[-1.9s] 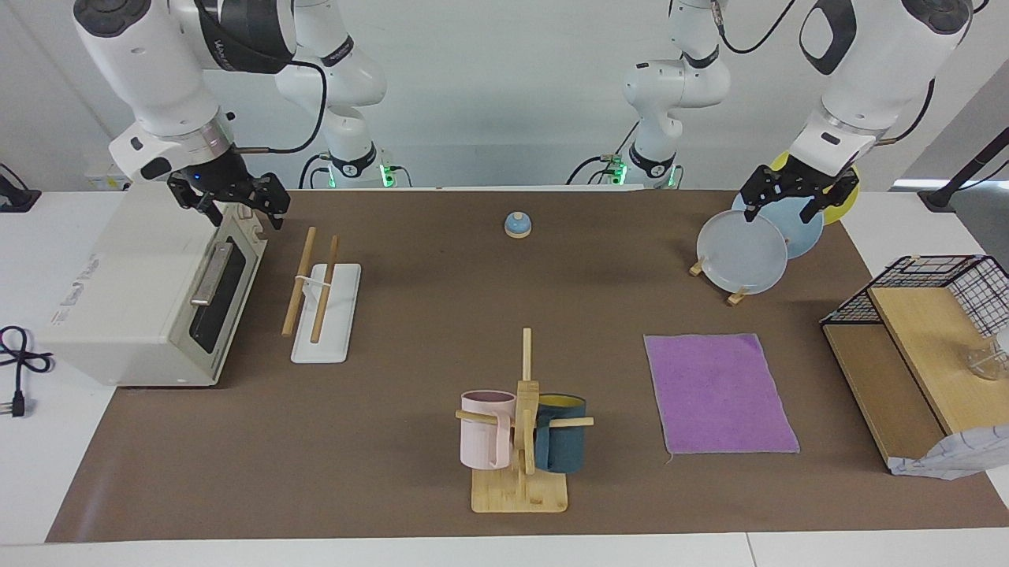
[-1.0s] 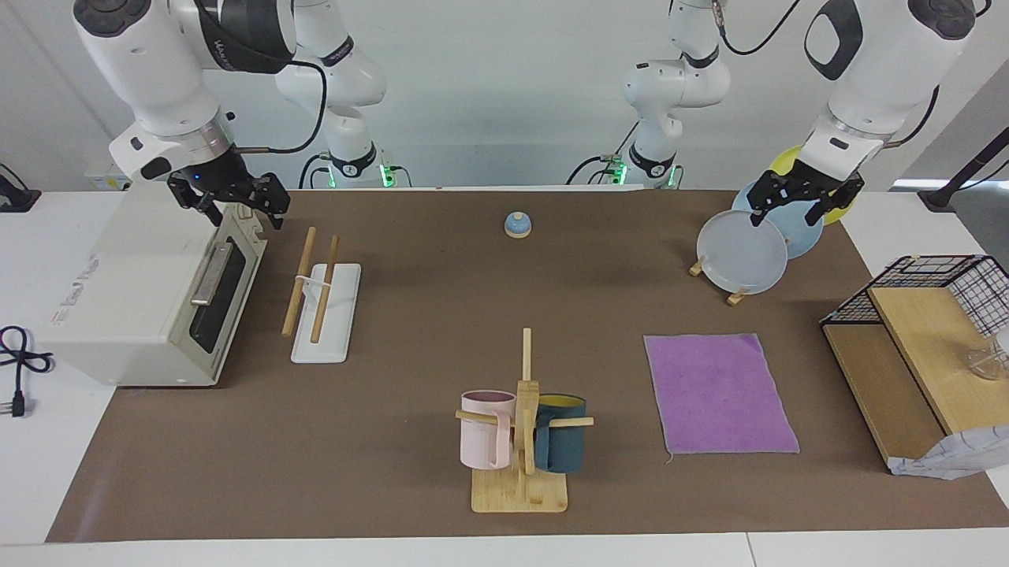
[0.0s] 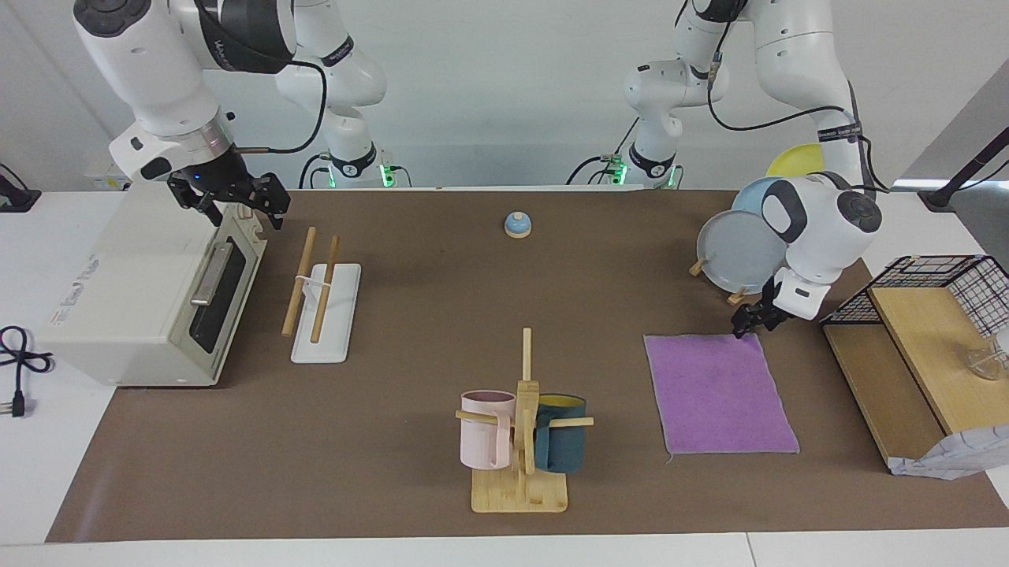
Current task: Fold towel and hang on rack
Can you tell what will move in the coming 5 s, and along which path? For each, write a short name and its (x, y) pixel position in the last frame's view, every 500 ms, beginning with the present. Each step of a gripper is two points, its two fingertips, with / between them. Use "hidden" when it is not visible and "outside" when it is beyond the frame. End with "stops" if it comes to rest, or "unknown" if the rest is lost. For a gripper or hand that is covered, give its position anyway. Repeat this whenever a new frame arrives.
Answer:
purple and grey towel: (719, 394) (719, 394) (719, 394) (719, 394) (719, 394) (705, 394) (684, 390) stops
robot's left gripper: (739, 337)/(769, 329) (744, 342)/(765, 336) (747, 341)/(759, 338) (752, 340)/(753, 340) (754, 341)/(755, 341) (732, 335)/(733, 335) (643, 330)/(644, 330) (637, 329)/(655, 333) (667, 329)/(712, 332) (675, 343)/(711, 347) (672, 348)/(703, 351)

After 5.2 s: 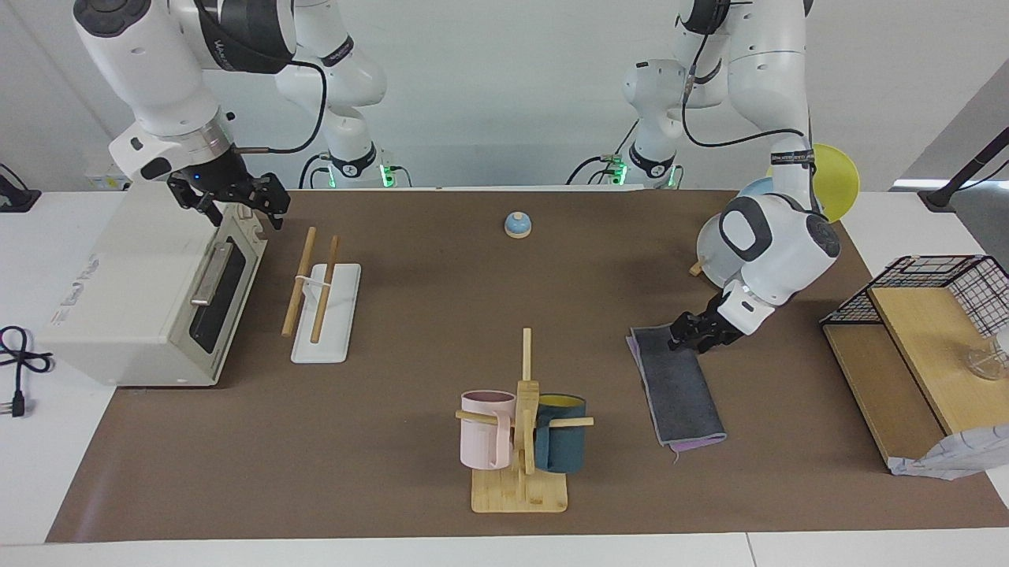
purple and grey towel: (678, 389) (678, 389) (678, 389) (678, 387) (680, 378) (660, 322) (618, 292) (589, 266) (570, 258) stops
robot's left gripper: (672, 349)/(700, 352) (670, 350)/(697, 353) (675, 354)/(688, 355) (680, 354)/(680, 354) (686, 342)/(686, 342) (666, 307)/(666, 307) (630, 268)/(630, 267) (604, 244)/(604, 244) (578, 235)/(578, 234) stops
robot's right gripper: (221, 222)/(277, 225) (221, 222)/(277, 225) (221, 222)/(277, 225) (221, 222)/(277, 225) (223, 221)/(279, 224) (310, 223)/(359, 216) (435, 210)/(463, 223) (507, 205)/(516, 231) (542, 203)/(551, 230) (546, 216)/(555, 242) (539, 220)/(548, 245)

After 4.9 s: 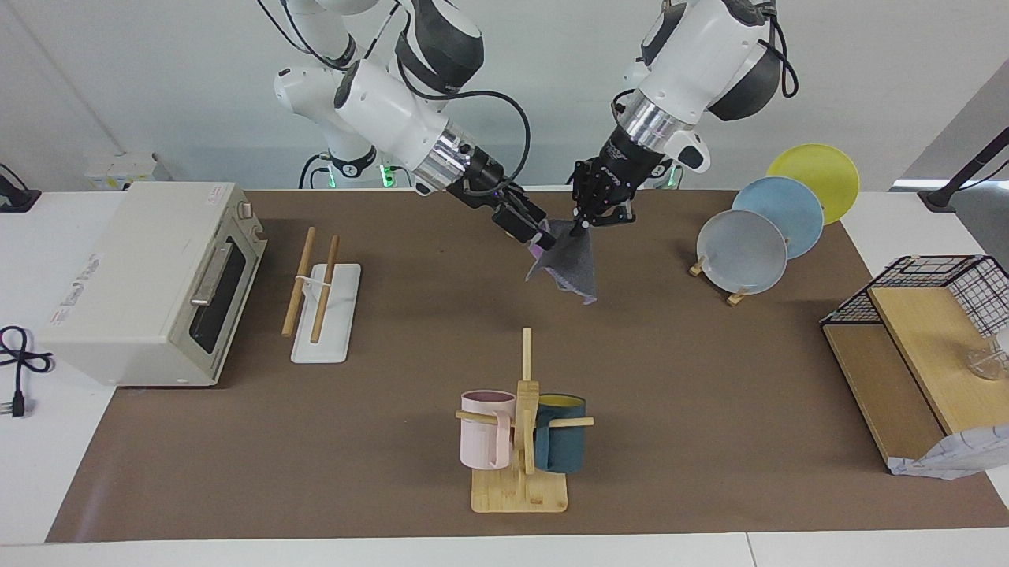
purple and grey towel: (568, 260) (568, 260) (568, 261) (566, 261) (561, 265) (529, 259) (428, 274) (374, 280) (325, 280) (307, 280) (305, 281)
robot's left gripper: (574, 235)/(574, 234) (574, 235)/(574, 234) (575, 235)/(574, 234) (575, 235)/(574, 234) (574, 236)/(572, 233) (591, 249)/(567, 216) (679, 277)/(666, 243) (744, 279)/(744, 252) (756, 261)/(790, 245) (751, 229)/(801, 224) (747, 230)/(798, 228)
robot's right gripper: (543, 220)/(551, 245) (544, 218)/(554, 242) (556, 228)/(567, 242) (556, 241)/(560, 245) (555, 246)/(555, 246) (525, 238)/(526, 238) (425, 243)/(426, 243) (340, 255)/(341, 255) (283, 259)/(284, 259) (267, 258)/(268, 258) (262, 260)/(264, 260)

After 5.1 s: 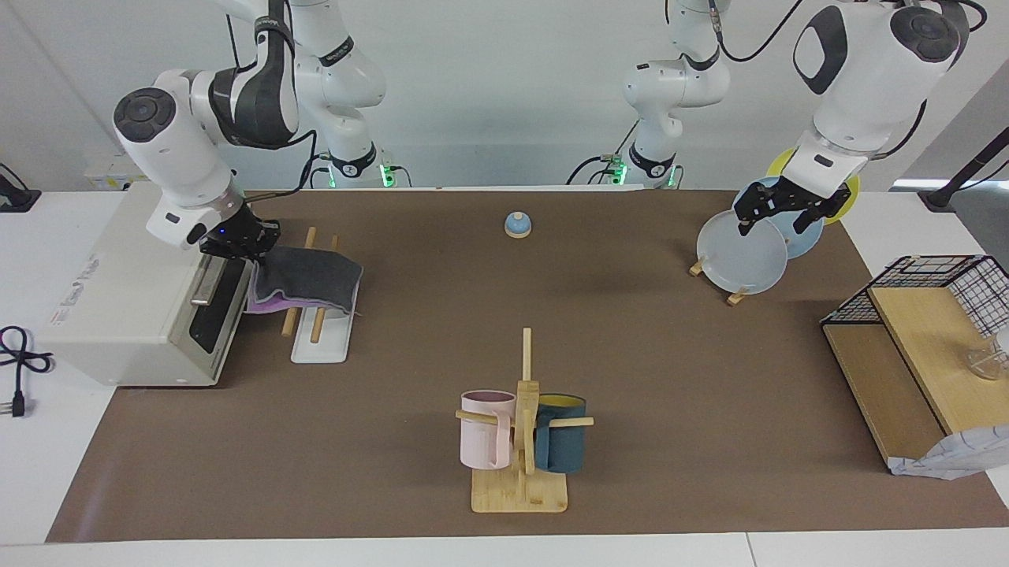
robot's right gripper: (259, 263)/(260, 262) (255, 268)/(257, 267) (254, 267)/(256, 267) (249, 269)/(250, 269) (238, 272)/(261, 264) (228, 273)/(276, 255) (220, 254)/(275, 240) (244, 232)/(301, 225) (256, 226)/(313, 221) (257, 216)/(313, 214) (252, 215)/(308, 215)

